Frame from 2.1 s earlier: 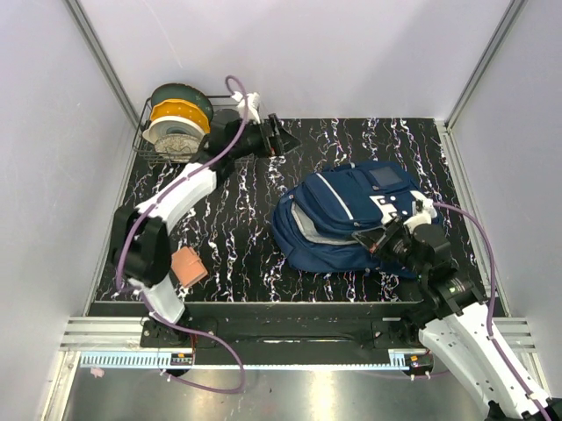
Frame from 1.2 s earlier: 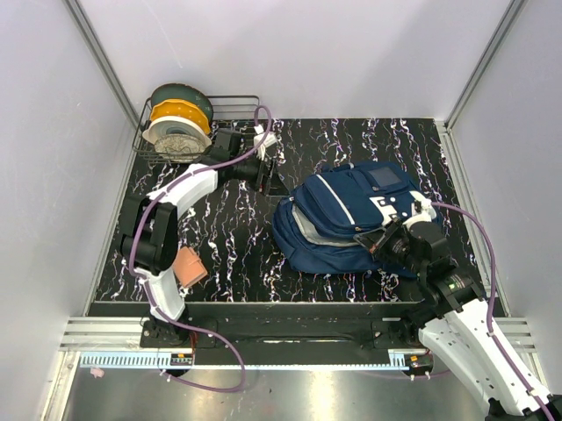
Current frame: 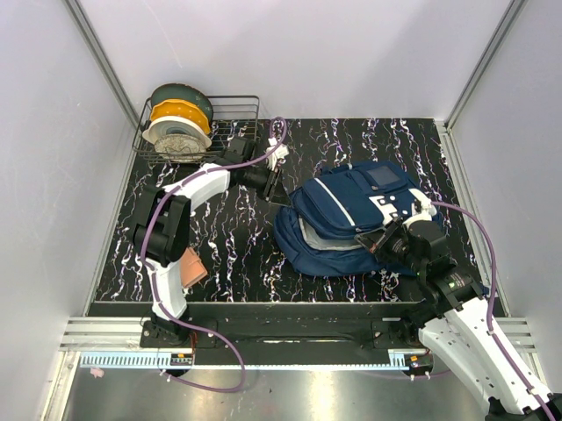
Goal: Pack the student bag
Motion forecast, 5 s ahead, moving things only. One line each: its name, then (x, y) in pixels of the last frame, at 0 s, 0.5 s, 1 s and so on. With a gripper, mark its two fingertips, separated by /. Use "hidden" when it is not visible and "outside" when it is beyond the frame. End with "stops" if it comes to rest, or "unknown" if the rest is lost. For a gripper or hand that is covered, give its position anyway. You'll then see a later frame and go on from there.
left gripper: (292, 207)/(291, 204) (292, 206)/(290, 204) (296, 214)/(294, 212) (306, 230)/(304, 228) (293, 235)/(295, 233) (299, 226)/(299, 225) (300, 226)/(299, 225) (305, 229)/(304, 227) (327, 241)/(326, 238) (346, 243)/(345, 241) (362, 239)/(360, 236)
right gripper: (355, 238)/(357, 235) (354, 236)/(357, 233) (345, 232)/(353, 229) (335, 231)/(344, 225) (340, 222)/(347, 218) (314, 219)/(318, 211) (314, 215)/(318, 210) (310, 211)/(314, 207) (309, 190)/(313, 188) (311, 186)/(315, 184) (316, 193)/(320, 191)

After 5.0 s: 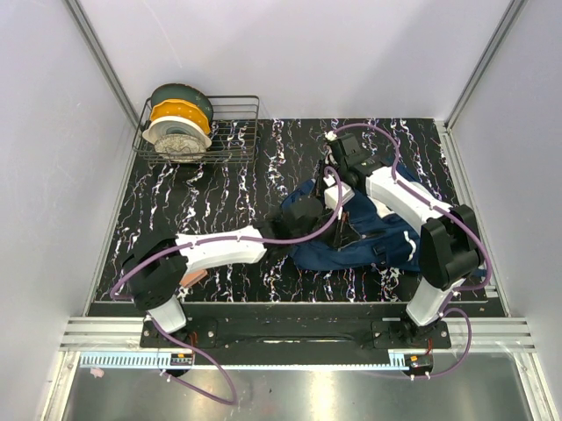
left gripper: (362, 239)/(360, 236) (366, 240)/(365, 237) (382, 247)/(379, 242) (384, 279)/(376, 253) (337, 235)/(328, 222) (317, 226)/(309, 215) (317, 228)/(310, 217) (314, 226)/(309, 218) (307, 222)/(305, 219) (299, 214)/(297, 211) (294, 214)/(292, 211)
right gripper: (316, 193)/(320, 191) (316, 197)/(320, 195) (316, 200)/(319, 198) (326, 176)/(333, 179) (350, 197)/(361, 196) (363, 239)/(374, 235) (362, 246)/(374, 243) (362, 246)/(373, 246) (369, 244)/(378, 245) (371, 239)/(378, 241) (353, 229)/(363, 225)

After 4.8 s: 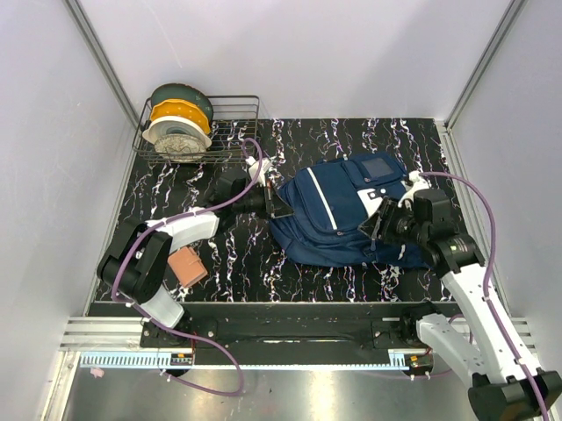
right gripper: (357, 229)/(368, 225) (343, 230)/(352, 225) (336, 235)/(346, 229) (335, 235)/(345, 230) (335, 235)/(343, 232) (328, 238)/(336, 234) (329, 240)/(335, 236) (323, 242)/(329, 236) (314, 240)/(322, 231) (320, 240)/(328, 232) (325, 244)/(331, 236)

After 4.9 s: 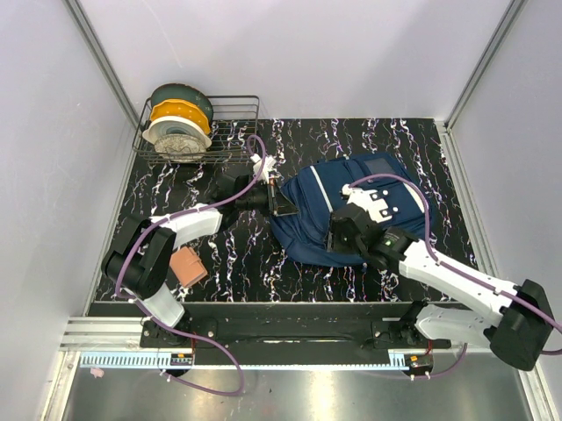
left gripper: (299, 212)/(298, 210) (299, 212)/(298, 210) (297, 214)/(295, 211) (293, 214)/(291, 212) (293, 214)/(291, 211) (296, 217)/(294, 214) (304, 232)/(300, 226) (308, 237)/(303, 230) (310, 244)/(309, 229) (307, 248)/(311, 231) (304, 249)/(312, 233)
right gripper: (325, 244)/(331, 236) (327, 244)/(331, 239) (316, 242)/(319, 238) (306, 237)/(309, 234) (302, 229)/(305, 227) (301, 222)/(304, 220) (302, 222)/(311, 219) (334, 234)/(345, 231) (347, 235)/(357, 234) (345, 235)/(355, 233) (341, 236)/(350, 233)

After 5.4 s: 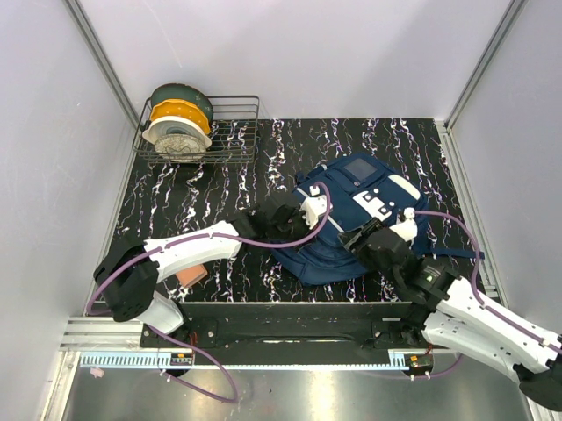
left gripper: (301, 249)/(313, 235) (304, 239)/(311, 230) (304, 228)/(307, 225) (294, 223)/(297, 219) (287, 218)/(290, 215) (288, 218)/(291, 214) (289, 218)/(292, 214) (292, 218)/(296, 215) (282, 216)/(287, 208) (271, 214)/(278, 201) (236, 230)/(244, 213)
right gripper: (338, 237)/(347, 233) (343, 238)/(349, 235) (346, 238)/(349, 235) (337, 235)/(342, 232) (331, 231)/(337, 229) (332, 226)/(338, 224) (333, 220)/(339, 220) (344, 223)/(348, 223) (351, 223)/(354, 222) (357, 223)/(361, 222) (354, 219)/(358, 218)

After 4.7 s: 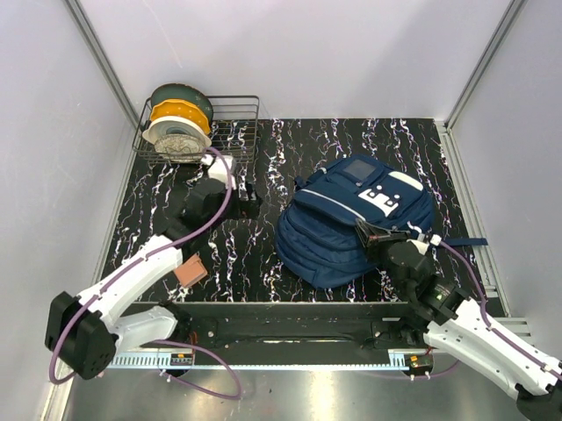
salmon pink wallet: (188, 267) (188, 267) (188, 267) (188, 267) (187, 268) (195, 264) (204, 260) (215, 256) (226, 254) (242, 240) (265, 224)
left gripper: (256, 217)/(262, 200) (217, 243)/(227, 225) (182, 266)/(196, 247) (180, 268)/(194, 250) (179, 271)/(193, 253) (186, 265)/(200, 249) (195, 257)/(209, 243) (205, 254)/(216, 244) (215, 253)/(222, 246) (232, 237)/(235, 233) (257, 217)/(258, 214)
right gripper: (356, 220)/(359, 219) (353, 218)/(356, 217) (350, 216)/(354, 215) (349, 214)/(353, 213) (348, 212)/(351, 211) stops

